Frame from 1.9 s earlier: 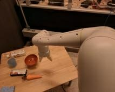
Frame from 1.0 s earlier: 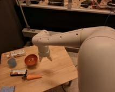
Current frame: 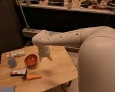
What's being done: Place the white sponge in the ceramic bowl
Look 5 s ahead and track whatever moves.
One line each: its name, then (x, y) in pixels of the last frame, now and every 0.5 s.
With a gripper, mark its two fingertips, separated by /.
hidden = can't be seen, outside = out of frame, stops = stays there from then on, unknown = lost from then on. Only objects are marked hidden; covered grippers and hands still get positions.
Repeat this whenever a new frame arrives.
robot's right gripper: (41, 60)/(52, 59) (41, 60)/(52, 59) (37, 60)/(49, 58) (24, 65)/(35, 58) (17, 76)/(25, 65) (15, 80)/(22, 68) (10, 86)/(16, 73) outside/(7, 80) outside/(2, 87) outside/(2, 85) outside/(3, 87)

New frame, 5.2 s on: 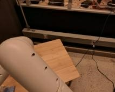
blue-gray sponge cloth: (8, 90) (9, 90) (10, 90) (10, 90) (10, 90) (10, 90) (10, 90) (10, 90) (10, 90) (11, 90) (12, 85)
robot's right gripper: outside/(3, 87) outside/(7, 82) outside/(8, 82) outside/(6, 83) outside/(6, 83) outside/(6, 85) outside/(6, 86) outside/(8, 86) outside/(8, 89) outside/(7, 91) (8, 88)/(8, 87)

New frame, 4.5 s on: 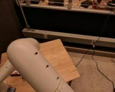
blue-gray sponge cloth: (11, 90) (12, 85) (13, 80) (15, 74) (20, 66) (25, 59) (30, 59) (32, 59) (32, 60) (33, 61) (34, 61)
robot's right gripper: outside/(7, 91) (8, 88)/(8, 87) (9, 81)/(9, 80) (11, 72)/(12, 71) (17, 62)/(17, 61) (22, 57)/(22, 57) (27, 57)/(28, 56) (29, 58)/(30, 57) (30, 59)/(30, 58) (30, 61)/(31, 57) (30, 65)/(34, 55)

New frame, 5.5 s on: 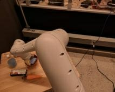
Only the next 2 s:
robot's right gripper: (29, 65)/(33, 54) (28, 66)/(32, 55) (25, 62)/(29, 51) (31, 58)/(37, 47) (36, 58)/(43, 48)

